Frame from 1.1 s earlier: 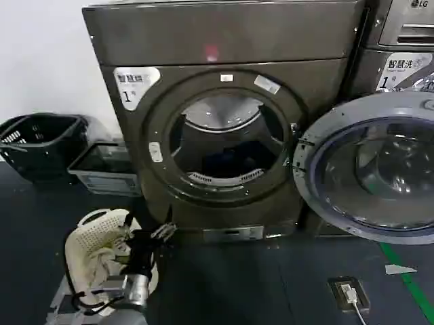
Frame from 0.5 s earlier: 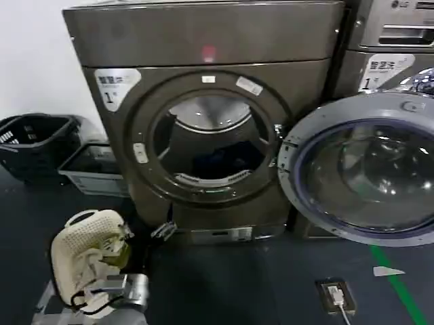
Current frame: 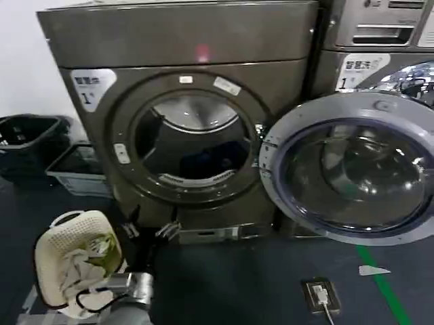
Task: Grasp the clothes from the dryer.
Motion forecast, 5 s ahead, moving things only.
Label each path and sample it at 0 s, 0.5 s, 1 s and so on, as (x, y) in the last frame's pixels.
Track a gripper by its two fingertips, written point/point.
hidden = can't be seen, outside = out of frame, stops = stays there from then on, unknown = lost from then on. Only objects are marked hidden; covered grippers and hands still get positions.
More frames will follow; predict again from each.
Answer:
dark blue garment: (214, 161) (201, 162) (191, 162) (188, 164) (186, 173) (186, 178) (186, 183) stops
robot's left gripper: (146, 206)/(173, 205) (147, 206)/(175, 205) (147, 207)/(175, 207) (146, 204)/(174, 204) (145, 200)/(172, 199) (144, 198)/(172, 197) (142, 193)/(170, 192) (156, 167)/(179, 166) (184, 144)/(202, 150) (194, 167)/(200, 183) (187, 181)/(189, 198)

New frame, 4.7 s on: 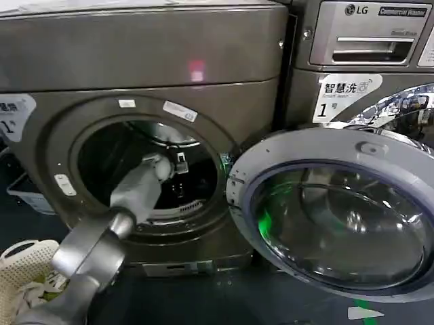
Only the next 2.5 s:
dark blue garment: (186, 186) (187, 186) (188, 187) (188, 186) (188, 174) (166, 169)
robot's left gripper: (188, 173)/(192, 190) (187, 183)/(190, 200) (188, 197)/(188, 197) (192, 189)/(192, 189) (199, 155)/(199, 155) (169, 139)/(169, 139)

